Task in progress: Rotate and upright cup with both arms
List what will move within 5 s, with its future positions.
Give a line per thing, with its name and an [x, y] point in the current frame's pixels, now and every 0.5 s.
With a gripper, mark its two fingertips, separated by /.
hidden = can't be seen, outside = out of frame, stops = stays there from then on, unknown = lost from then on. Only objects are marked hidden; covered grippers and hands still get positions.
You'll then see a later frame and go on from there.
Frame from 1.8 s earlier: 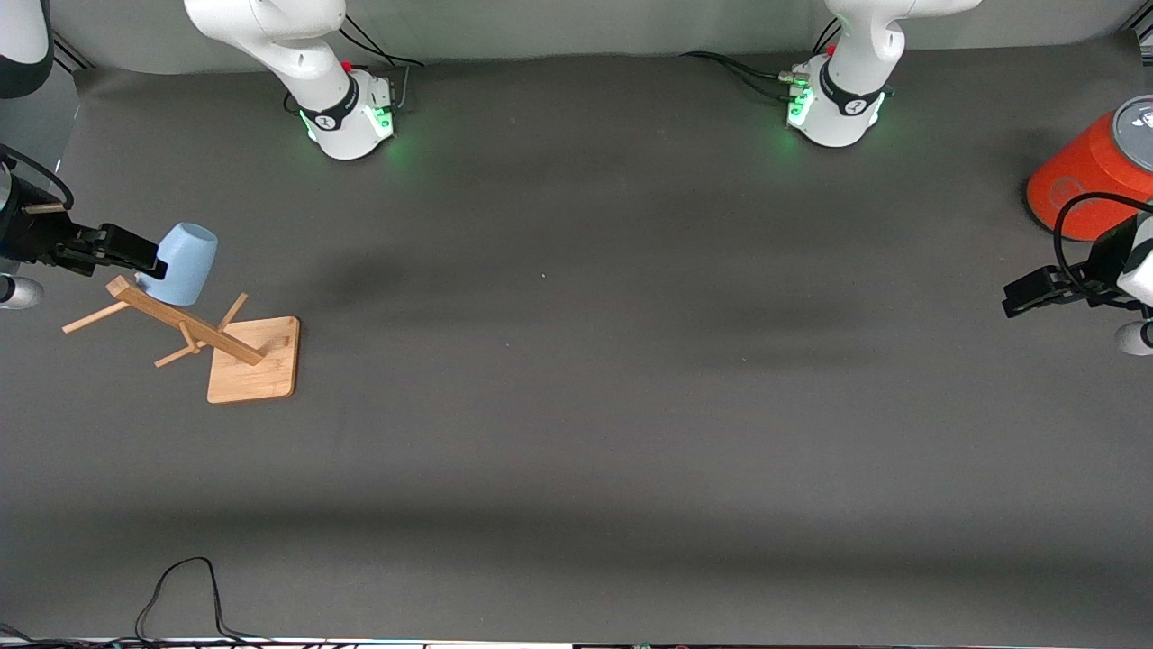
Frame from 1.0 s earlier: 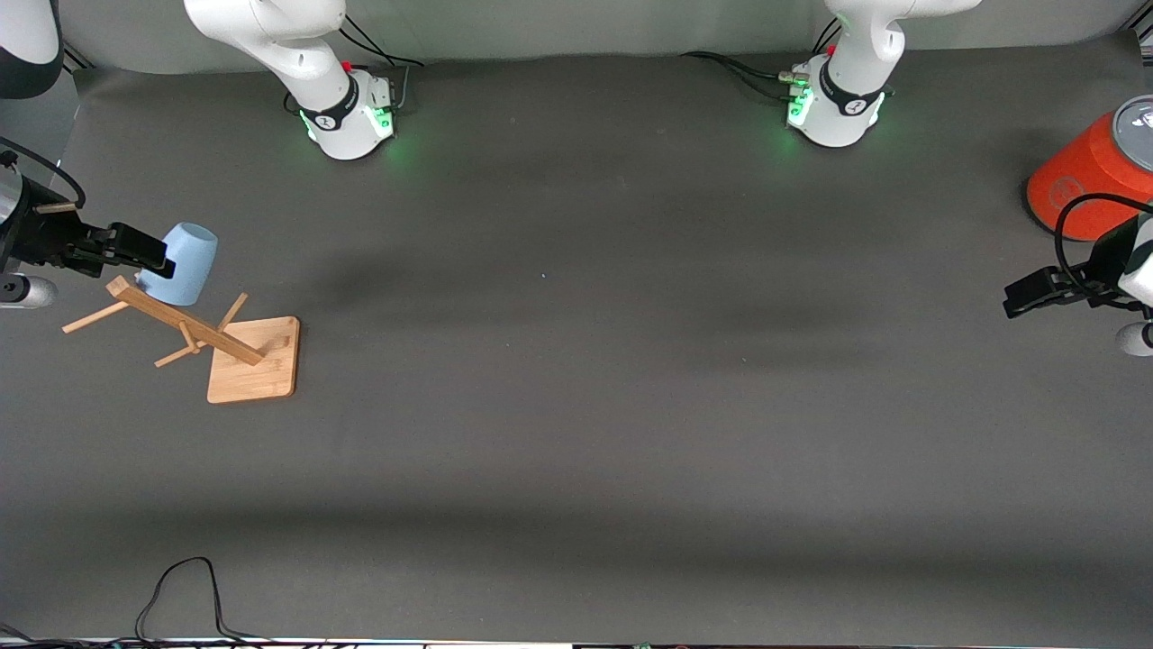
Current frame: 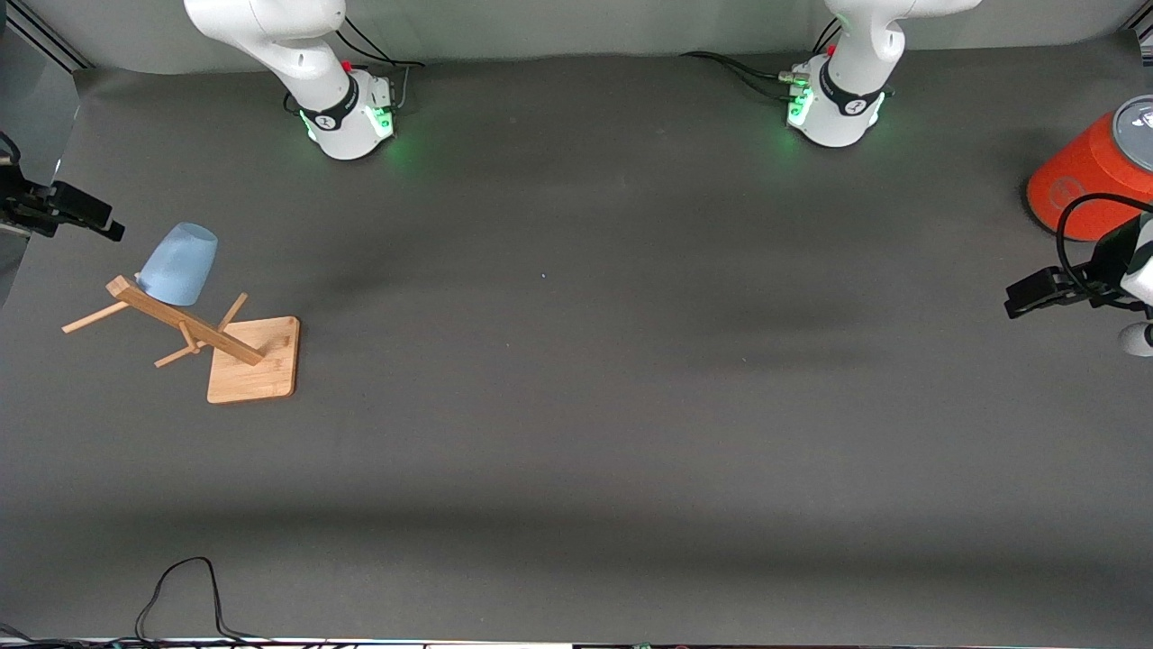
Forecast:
light blue cup: [180, 263] [180, 263] [180, 263] [183, 266] [181, 266] [177, 253] [220, 212] [345, 202] [493, 225] [597, 260] [642, 279]
robot's right gripper: [57, 231]/[119, 235] [86, 223]/[131, 253] [138, 249]/[178, 278] [166, 264]/[204, 292] [168, 266]/[200, 291] [164, 254]/[196, 280] [204, 209]/[234, 240] [319, 182]/[344, 220] [484, 212]/[503, 254] [587, 245]/[596, 287] [629, 265]/[634, 302]

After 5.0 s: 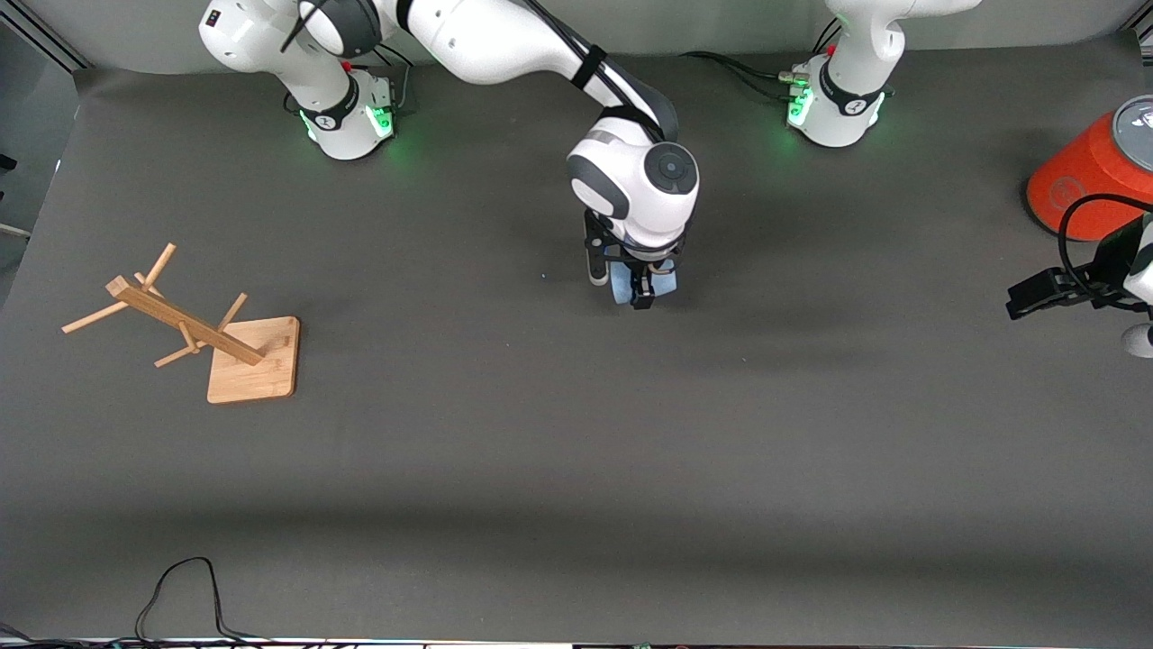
robot's left gripper: [1014, 312]/[1091, 302] [1013, 312]/[1089, 302] [1013, 312]/[1089, 302] [1013, 312]/[1090, 302] [1009, 314]/[1085, 304] [1008, 315]/[1084, 305] [967, 316]/[1042, 311] [815, 315]/[887, 305] [684, 310]/[750, 299] [598, 279]/[646, 275] [604, 287]/[644, 289]
robot's right gripper: [630, 265]/[635, 303] [634, 278]/[636, 313] [634, 276]/[636, 317] [637, 278]/[640, 319] [631, 249]/[635, 294] [523, 221]/[543, 277] [330, 225]/[369, 280] [149, 250]/[201, 287] [88, 280]/[149, 293] [82, 302]/[147, 304] [87, 305]/[152, 306]

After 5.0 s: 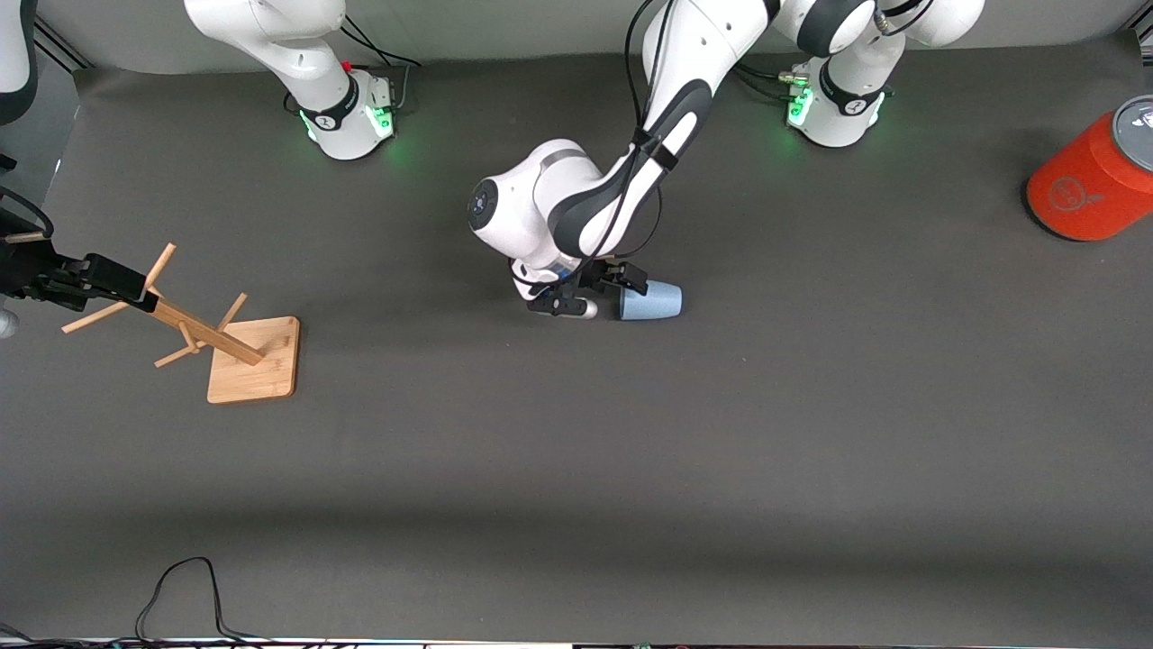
light blue cup: [650, 299] [650, 299] [649, 299] [650, 306] [659, 327] [667, 348] [655, 356] [623, 348] [614, 342] [614, 330] [614, 330]
robot's left gripper: [605, 288]/[644, 290] [617, 297]/[651, 302] [635, 305]/[650, 308] [660, 312]/[663, 313] [706, 326]/[711, 326] [704, 345]/[709, 344] [686, 361]/[690, 361] [640, 346]/[644, 345] [625, 348]/[642, 344] [635, 352]/[685, 336] [720, 374]/[777, 350]

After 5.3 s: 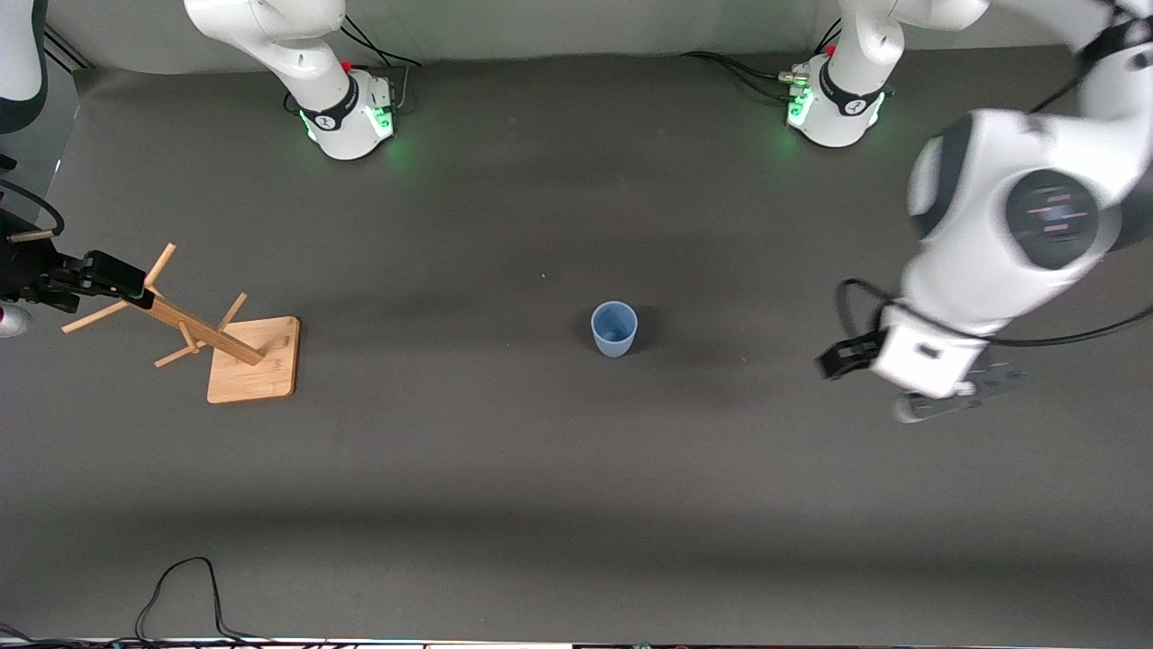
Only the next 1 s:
robot's left gripper: [833, 372]/[898, 352] [959, 341]/[1032, 327] [979, 315]/[1050, 303]

